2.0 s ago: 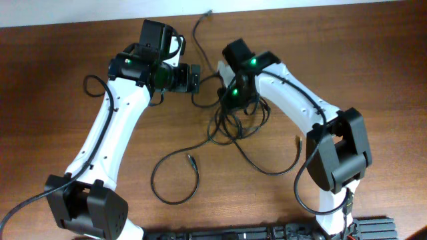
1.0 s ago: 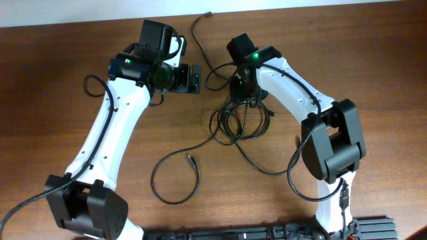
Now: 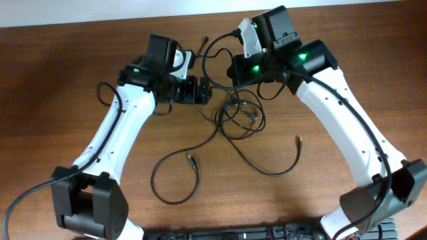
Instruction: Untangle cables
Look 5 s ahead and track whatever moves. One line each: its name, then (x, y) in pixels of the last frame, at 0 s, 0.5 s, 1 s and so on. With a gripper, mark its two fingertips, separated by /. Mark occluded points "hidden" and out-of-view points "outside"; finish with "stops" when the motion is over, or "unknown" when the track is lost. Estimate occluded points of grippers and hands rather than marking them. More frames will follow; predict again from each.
thin black cable: (231, 87) (231, 87) (236, 81) (239, 79) (243, 74) (320, 53) (375, 48) (380, 46) (386, 52) (387, 56) (387, 56)
black cable with small plugs: (256, 137) (256, 137) (256, 137) (256, 137) (252, 135) (213, 132) (212, 132) (212, 132) (212, 132) (212, 132) (208, 125)
robot's left gripper: (182, 93)/(211, 94) (223, 120)/(243, 111) (193, 108)/(210, 91) (219, 124)/(241, 120) (228, 125)/(228, 125) (175, 123)/(175, 123) (174, 122)/(174, 122) (175, 122)/(175, 122) (175, 122)/(175, 122) (175, 122)/(175, 122) (174, 107)/(174, 107)
robot's right gripper: (229, 73)/(229, 73) (229, 74)/(229, 74) (248, 59)/(249, 59) (250, 55)/(250, 55) (255, 55)/(255, 55) (348, 12)/(348, 12) outside (407, 16)/(407, 16) (402, 44)/(426, 63) (416, 23)/outside (268, 96)/(294, 101)

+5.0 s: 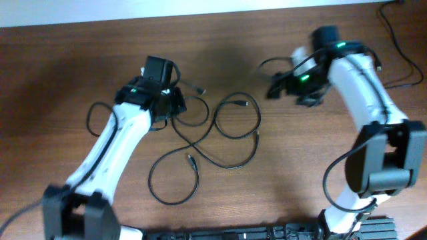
black cable with small plugs: (208, 125) (200, 115) (203, 113) (225, 64) (265, 46) (373, 93) (409, 148) (412, 148) (398, 147) (395, 147) (395, 147)
robot's left gripper: (174, 107)/(174, 107) (155, 90)/(155, 90) (174, 88)/(174, 88) (152, 106)/(153, 106) (138, 122)/(166, 107) stops
robot's right gripper: (268, 96)/(294, 101) (199, 96)/(219, 94) (193, 98)/(202, 102) (240, 54)/(240, 54) (264, 32)/(264, 32) (425, 102)/(426, 102) outside (419, 132)/outside outside (357, 54)/(383, 77) (238, 103)/(266, 104)

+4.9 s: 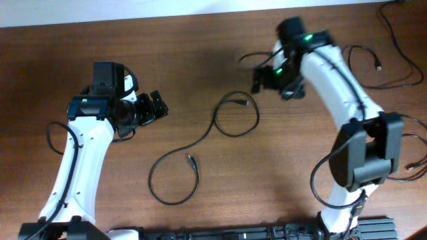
long black cable with large plugs: (204, 147) (204, 147) (204, 147) (200, 151) (200, 149) (272, 121) (258, 126) (244, 130) (239, 132) (245, 124) (246, 117)
robot's left gripper: (138, 123)/(166, 108) (138, 122)/(166, 107) (138, 122)/(166, 107) (90, 134)/(112, 108) (83, 145)/(104, 117) stops
robot's right gripper: (252, 91)/(281, 96) (212, 130)/(224, 118) (238, 104)/(239, 103) (211, 140)/(231, 119) (223, 121)/(224, 121) (344, 49)/(344, 49) (207, 104)/(213, 103) (197, 124)/(227, 113) (213, 138)/(221, 121) (237, 114)/(237, 114) (235, 93)/(236, 92)

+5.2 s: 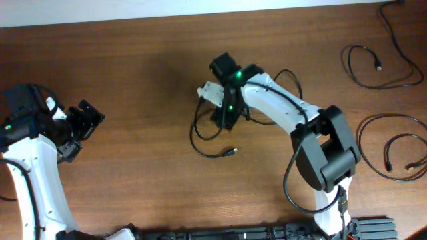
long black cable with large plugs: (244, 116) (264, 94) (284, 72) (294, 62) stops
robot's right gripper: (218, 126)/(229, 106) (232, 119)/(244, 104) (262, 82)/(262, 82) (293, 30)/(293, 30) (263, 29)/(289, 26) (306, 21)/(351, 6) (324, 49)/(379, 31) (364, 138)/outside (385, 184)/outside (308, 125)/(347, 120) (304, 130)/(341, 126)

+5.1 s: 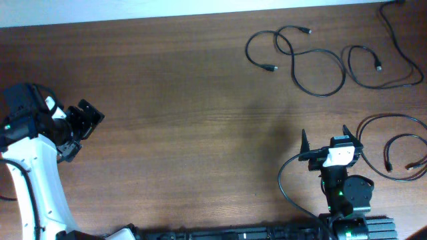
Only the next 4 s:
robot's left gripper: (82, 144)/(103, 116) (82, 144)/(103, 116) (86, 133)/(111, 108) (95, 155)/(129, 142) (109, 145)/(141, 138) (111, 143)/(147, 141) stops

